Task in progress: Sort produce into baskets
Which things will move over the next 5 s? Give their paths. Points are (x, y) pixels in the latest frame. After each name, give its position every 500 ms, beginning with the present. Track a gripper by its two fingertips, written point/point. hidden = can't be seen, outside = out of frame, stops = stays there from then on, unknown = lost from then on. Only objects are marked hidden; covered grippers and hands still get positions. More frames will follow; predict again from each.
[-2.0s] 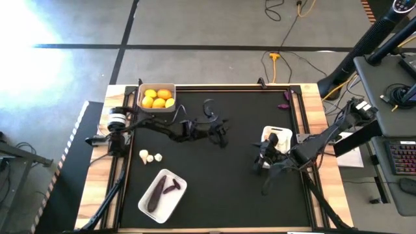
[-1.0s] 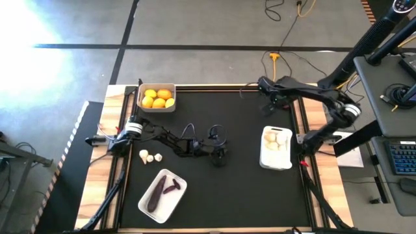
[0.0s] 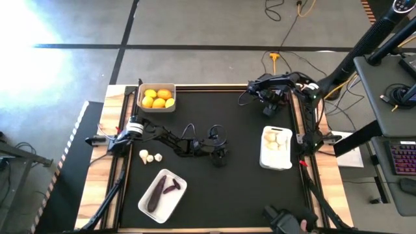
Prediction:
small purple sweet potato: (283, 106) (283, 106) (281, 106) hidden hidden hidden hidden hidden hidden hidden (240, 138)
right gripper: (280, 109)/(285, 103) (280, 110)/(285, 104) (280, 108)/(283, 103) (275, 111)/(279, 106) (270, 114)/(275, 110) (269, 119)/(273, 115) (265, 125)/(269, 122) (257, 130)/(262, 126) (251, 131)/(255, 127) (247, 135)/(252, 131) (243, 139)/(249, 134)

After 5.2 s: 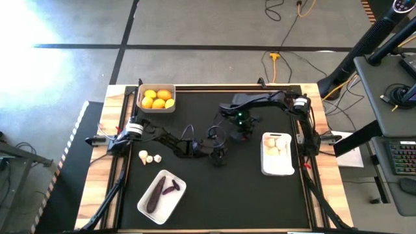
small purple sweet potato: hidden hidden (287, 97) (287, 97) (287, 97) (285, 98) (279, 98) (277, 103) (278, 113) (278, 116) (278, 117)
right gripper: (241, 140)/(248, 136) (251, 119)/(259, 112) (273, 102)/(281, 97) (281, 99)/(288, 94) (283, 99)/(289, 95) (282, 100)/(288, 96) (277, 102)/(282, 97) (272, 103)/(279, 97) (270, 110)/(277, 104) (272, 115)/(280, 111) (274, 119)/(281, 115)

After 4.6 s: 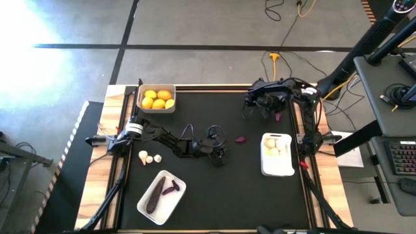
small purple sweet potato: (278, 116) (278, 117) (273, 121) hidden hidden hidden hidden hidden hidden hidden (235, 126)
left gripper: (227, 150)/(226, 151) (227, 150)/(226, 151) (227, 150)/(226, 151) (227, 150)/(226, 151) (227, 150)/(226, 151) (227, 150)/(226, 152) (227, 150)/(226, 152) (227, 150)/(226, 152) (227, 150)/(226, 152) (226, 153)/(225, 155) (218, 166)/(217, 169)
right gripper: (273, 116)/(281, 112) (274, 120)/(281, 115) (270, 122)/(276, 119) (264, 124)/(269, 121) (258, 127)/(263, 123) (254, 127)/(260, 123) (255, 123)/(260, 119) (248, 125)/(254, 122) (251, 121)/(256, 117) (237, 131)/(240, 126) (231, 131)/(233, 124)

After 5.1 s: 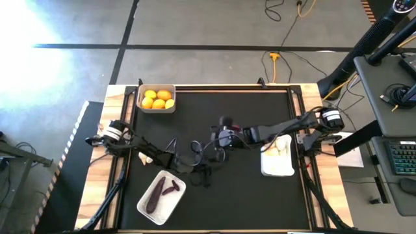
left gripper: (216, 169)/(215, 172) (229, 165)/(228, 168) (229, 138)/(229, 140) (238, 137)/(239, 143) (246, 136)/(245, 148) (245, 143)/(245, 152) (243, 146)/(243, 151) (238, 149)/(237, 155) (233, 152)/(231, 160) (197, 181)/(194, 185) (168, 200)/(163, 203)
right gripper: (229, 131)/(231, 124) (226, 144)/(226, 138) (248, 150)/(248, 148) (249, 152)/(249, 150) (248, 154)/(248, 152) (246, 155)/(246, 153) (245, 154)/(245, 152) (244, 154)/(244, 152) (243, 153)/(243, 151) (229, 160)/(229, 158) (219, 167)/(219, 165)

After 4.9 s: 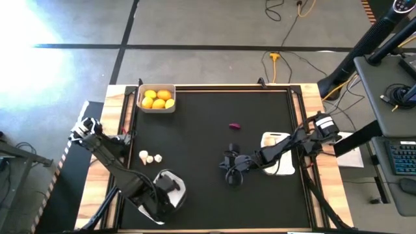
left gripper: (167, 199)/(163, 202) (171, 203)/(161, 208) (180, 173)/(176, 181) (208, 145)/(205, 154) (232, 123)/(231, 131) (237, 122)/(235, 131) (238, 122)/(235, 130) (237, 123)/(235, 129) (226, 139)/(224, 144) (212, 159)/(209, 163) (198, 179)/(195, 183)
right gripper: (218, 166)/(218, 164) (220, 168)/(220, 166) (224, 177)/(224, 175) (233, 175)/(233, 173) (242, 172)/(243, 170) (248, 172)/(248, 170) stops

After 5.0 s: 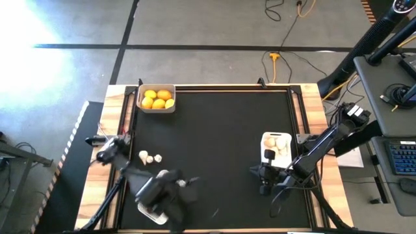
white basket of pale produce: (277, 153) (277, 153) (277, 153) (277, 153) (277, 152) (266, 150) stops
white garlic bulb with stem: (144, 156) (144, 156) (144, 156) (144, 156) (144, 156) (144, 156) (143, 156) (161, 155) (184, 153) (207, 151) (224, 164)
left gripper: (198, 179)/(195, 183) (170, 187)/(166, 189) (180, 177)/(172, 184) (198, 154)/(194, 162) (166, 148)/(162, 157) (153, 153)/(145, 158) (148, 154)/(140, 157) (165, 152)/(159, 157) (188, 150)/(184, 156) (210, 148)/(209, 155) (227, 161)/(224, 169)
right gripper: (249, 170)/(249, 168) (247, 168)/(247, 166) (246, 168)/(246, 166) (246, 168)/(246, 166) (243, 174)/(243, 172) (238, 173)/(238, 171) (235, 173)/(235, 171) (235, 175)/(236, 170) (237, 177)/(239, 169) (238, 179)/(242, 168) (244, 182)/(242, 170)

